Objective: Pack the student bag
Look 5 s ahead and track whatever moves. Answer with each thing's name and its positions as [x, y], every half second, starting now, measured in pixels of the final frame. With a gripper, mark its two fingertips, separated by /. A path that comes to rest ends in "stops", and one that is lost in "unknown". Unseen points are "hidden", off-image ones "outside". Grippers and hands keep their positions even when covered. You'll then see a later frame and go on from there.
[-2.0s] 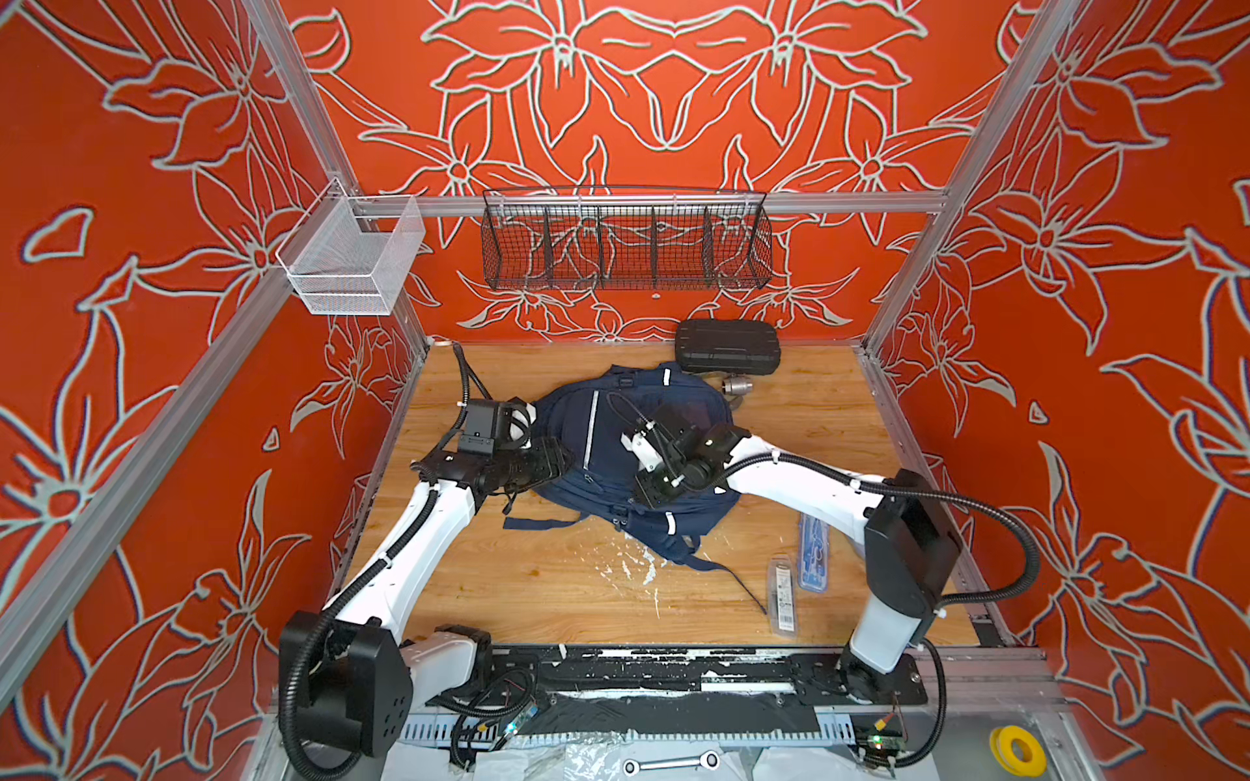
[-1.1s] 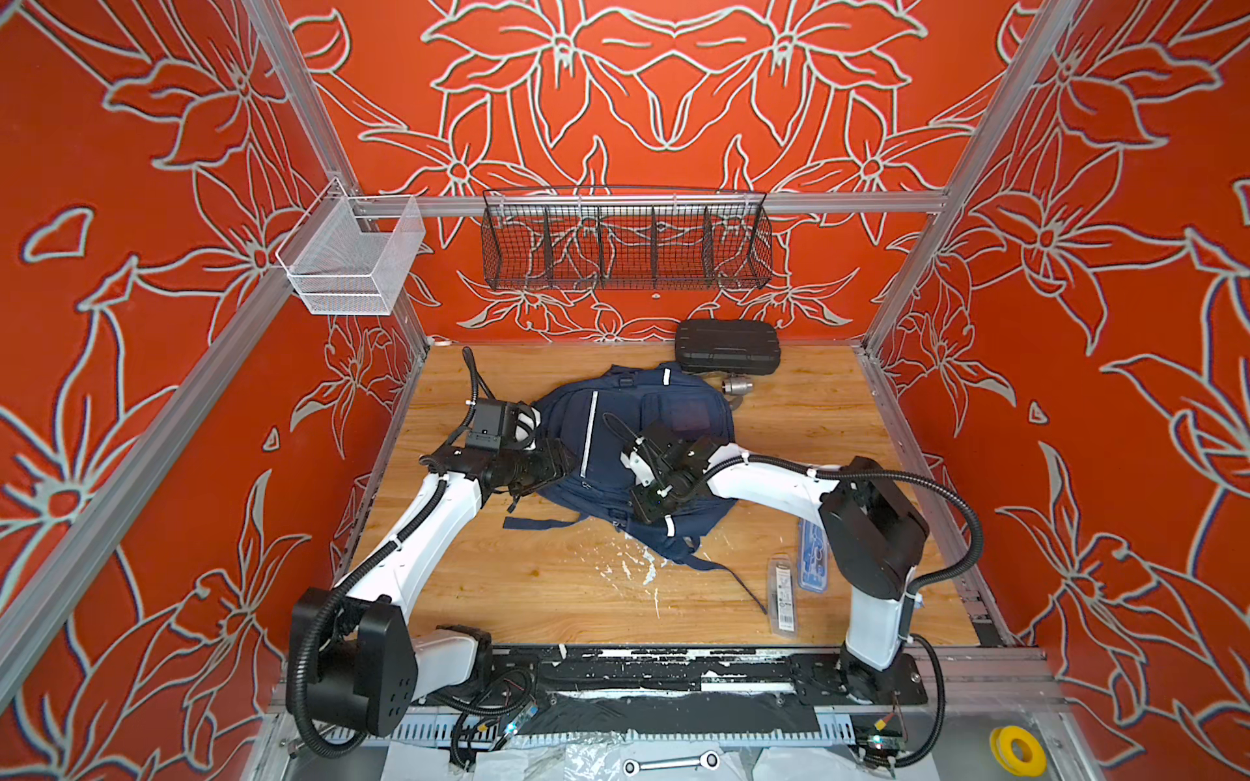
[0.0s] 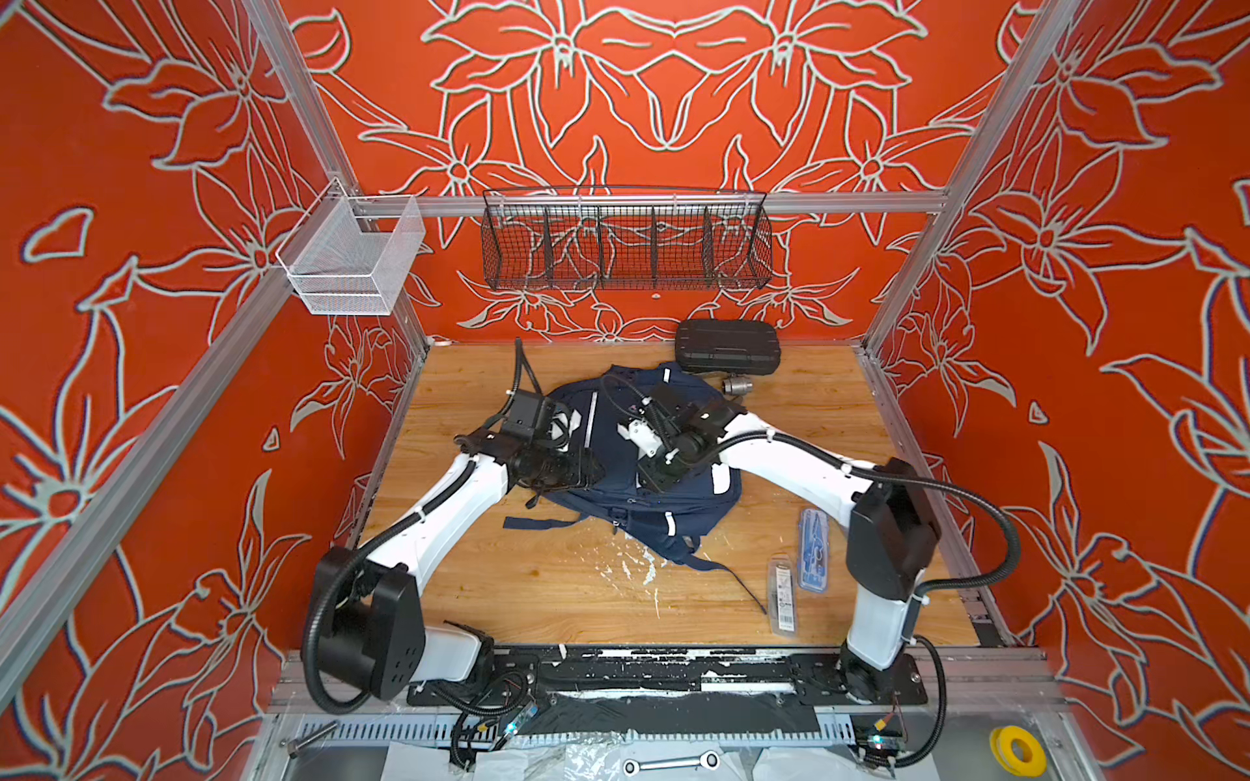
left gripper: [600, 469]/[596, 478] [640, 478]/[633, 485] [652, 491]/[642, 494] [652, 497]/[643, 499] [653, 506]/[644, 507] [655, 512]/[646, 512] [659, 510]/[650, 510] [671, 502]/[661, 503] stops
right gripper: [639, 482]/[646, 488] [697, 471]/[703, 478] [715, 472]/[721, 480] [718, 473]/[724, 480] [723, 475]/[729, 482] [729, 476]/[735, 484] [732, 476]/[738, 484] [732, 483]/[738, 490] [735, 488]/[740, 495] stops

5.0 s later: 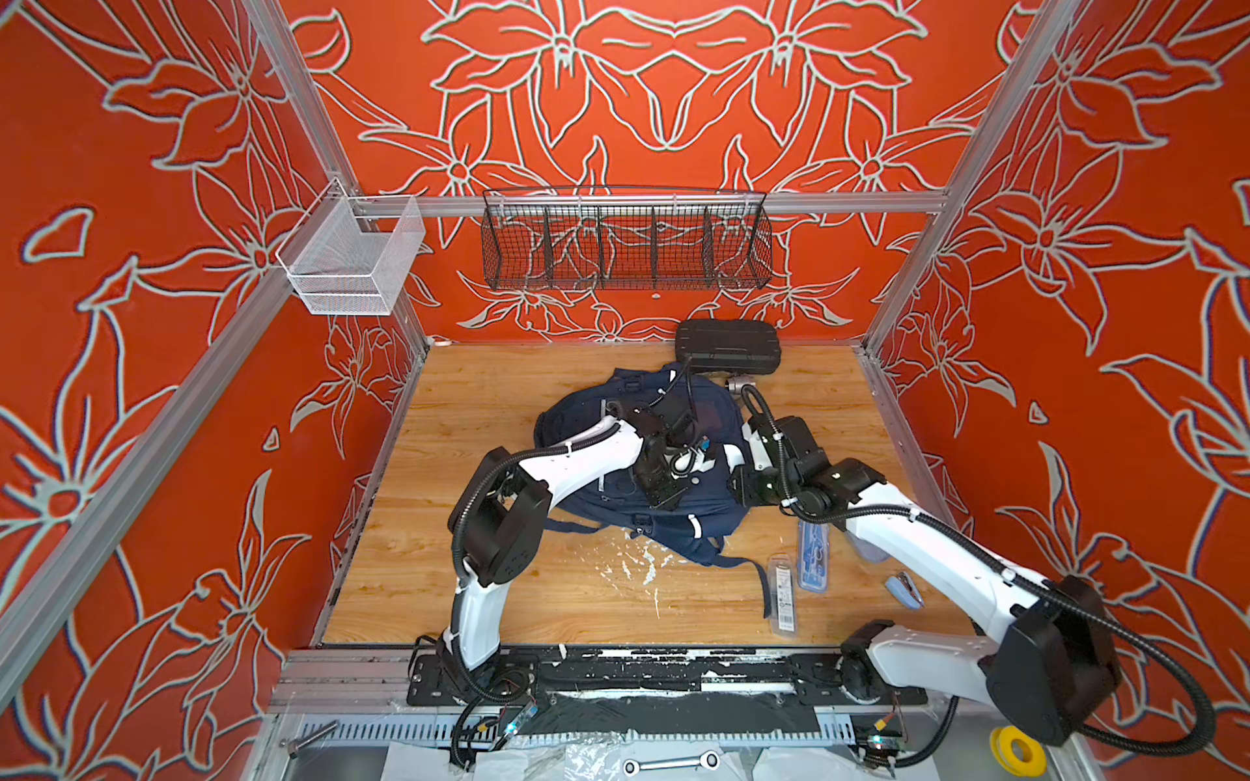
navy blue backpack: [648, 459] [648, 459] [648, 459] [644, 457] [633, 453] [633, 453] [633, 453] [633, 453] [628, 456] [624, 457] [613, 456]
left gripper: [668, 502]/[658, 504] [668, 512]/[658, 512] [667, 505]/[657, 507] [660, 499]/[650, 501] [648, 494]/[639, 496] [648, 494]/[639, 496] [650, 495]/[640, 497] [650, 495]/[641, 497] [643, 496]/[635, 499] [634, 488]/[628, 493] [621, 480]/[615, 486]
right gripper: [738, 492]/[742, 500] [738, 492]/[742, 500] [732, 501]/[736, 508] [721, 506]/[725, 514] [701, 504]/[705, 512] [698, 504]/[702, 512] [697, 504]/[701, 512] [697, 505]/[701, 513] [699, 511]/[703, 519] [683, 507]/[688, 517] [662, 501]/[668, 509]

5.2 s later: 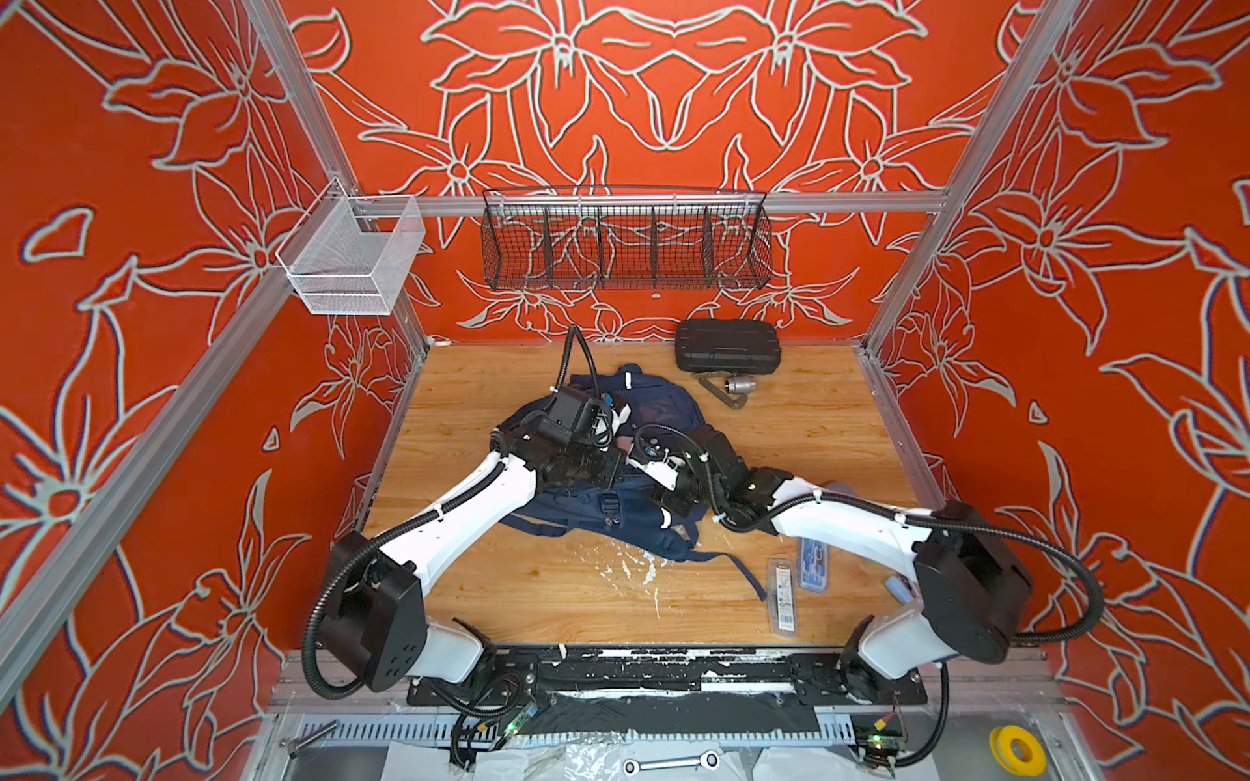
navy blue backpack: [607, 455] [607, 455] [631, 454] [646, 462] [646, 471] [646, 471] [647, 476] [652, 486] stops
left gripper: [615, 478]/[609, 484] [609, 464]/[605, 469] [588, 443]/[588, 449] [565, 441]/[565, 447] [580, 439]/[580, 445] [576, 436]/[576, 442] [568, 427]/[568, 432] [566, 418]/[566, 422] [574, 420]/[574, 424] [576, 418]/[576, 422] [587, 407]/[587, 411]
right gripper: [654, 498]/[660, 506] [654, 493]/[660, 501] [682, 491]/[688, 499] [682, 489]/[688, 497] [590, 447]/[595, 458] [590, 448]/[592, 459] [609, 476]/[614, 485] [628, 508]/[633, 515] [590, 466]/[597, 476] [585, 475]/[593, 482] [608, 476]/[614, 482]

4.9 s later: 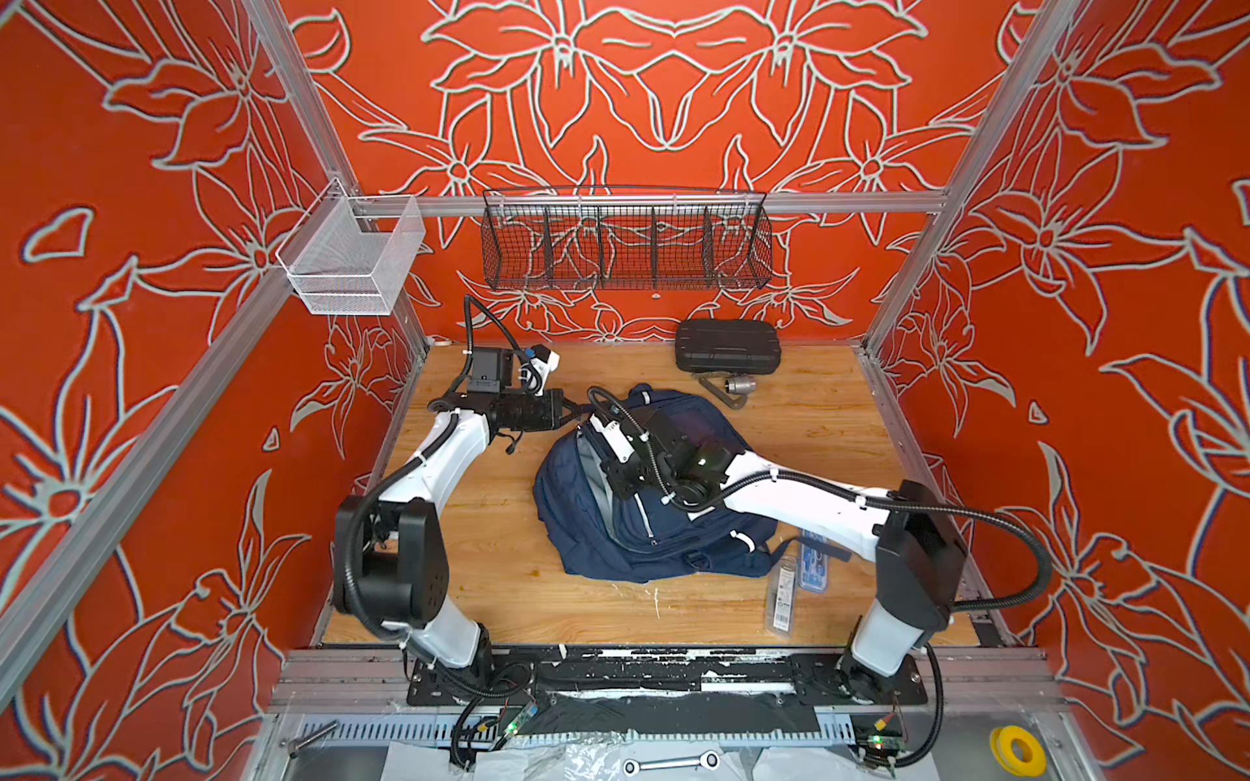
navy blue backpack: [652, 490] [651, 490] [644, 487] [643, 469] [641, 458] stops
slim clear pen case: [781, 597] [781, 597] [781, 597] [781, 597] [781, 597] [781, 597] [781, 597] [779, 597] [776, 596] [736, 547] [658, 473]
left gripper: [586, 408]/[586, 412] [598, 398]/[596, 402] [605, 393]/[603, 399] [561, 416]/[561, 429] [544, 436]/[543, 454] [567, 442]/[566, 464] [592, 423]/[592, 452] [599, 421]/[597, 450] [604, 420]/[601, 449] [609, 414]/[606, 441] [614, 424]/[612, 450]
right gripper: [607, 476]/[613, 482] [607, 473]/[613, 478] [597, 459]/[603, 465] [594, 433]/[598, 439] [591, 414]/[596, 422] [619, 439]/[627, 449] [727, 555]/[744, 564] [744, 576]/[766, 585] [754, 591]/[780, 599] [721, 547]/[746, 553] [649, 480]/[671, 483]

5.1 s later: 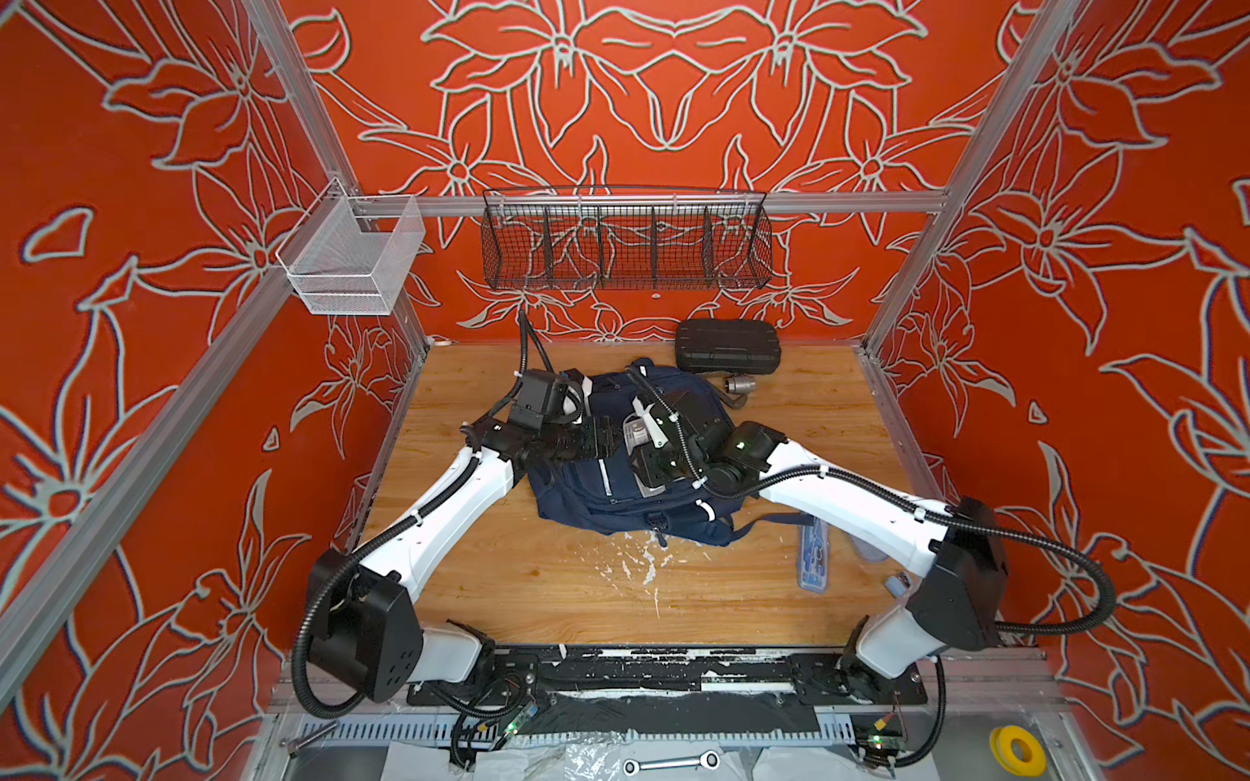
navy blue backpack: [639, 451] [639, 451] [639, 451] [639, 451] [638, 451] [638, 451] [640, 449] [622, 451] [608, 454] [602, 454] [594, 453]
slim clear pen case: [641, 457] [622, 453] [610, 458] [586, 451] [516, 442] [506, 448] [512, 452] [525, 439] hidden hidden hidden
left gripper: [615, 428]/[613, 453] [599, 433]/[598, 455] [603, 429]/[598, 444] [580, 424]/[573, 435] [510, 417]/[501, 430] [502, 425]/[492, 436] [507, 427]/[497, 439] [520, 417]/[510, 428] [559, 430]/[553, 441] [559, 417]/[557, 438] [543, 402]/[550, 425]
right gripper: [633, 467]/[654, 469] [613, 460]/[634, 462] [600, 464]/[622, 466] [594, 456]/[616, 462] [585, 447]/[598, 457] [570, 456]/[580, 462] [580, 449]/[587, 453] [594, 408]/[599, 414] [590, 398]/[594, 404] [586, 403]/[591, 409] [624, 425]/[630, 436]

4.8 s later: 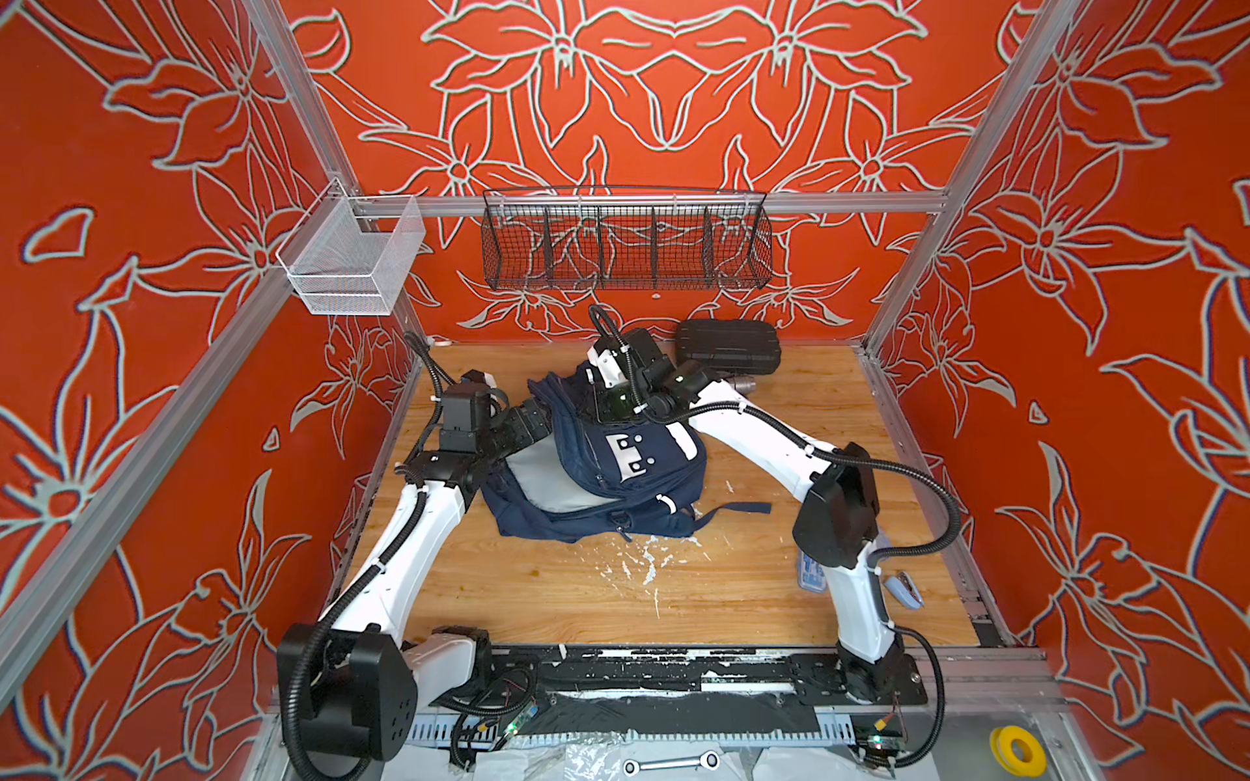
blue compass set case: [812, 549] [812, 549] [811, 549] [810, 549] [799, 539] [693, 428] [649, 426] [609, 426] [549, 421] [472, 442] [459, 451]
left gripper: [545, 408]/[549, 430] [541, 392]/[551, 418] [553, 390]/[562, 417] [564, 389]/[574, 416] [564, 389]/[574, 416] [590, 387]/[596, 416] [609, 395]/[607, 420] [608, 403]/[599, 416] [544, 398]/[534, 410] [464, 420]/[455, 433] [451, 428]/[441, 441]
right gripper: [584, 410]/[590, 416] [684, 447]/[689, 467] [735, 501]/[757, 519] [787, 555]/[824, 572] [783, 543]/[810, 553] [685, 447]/[705, 451] [644, 446]/[664, 446] [613, 445]/[636, 448] [599, 440]/[617, 457] [535, 473]/[549, 485] [525, 478]/[533, 484]

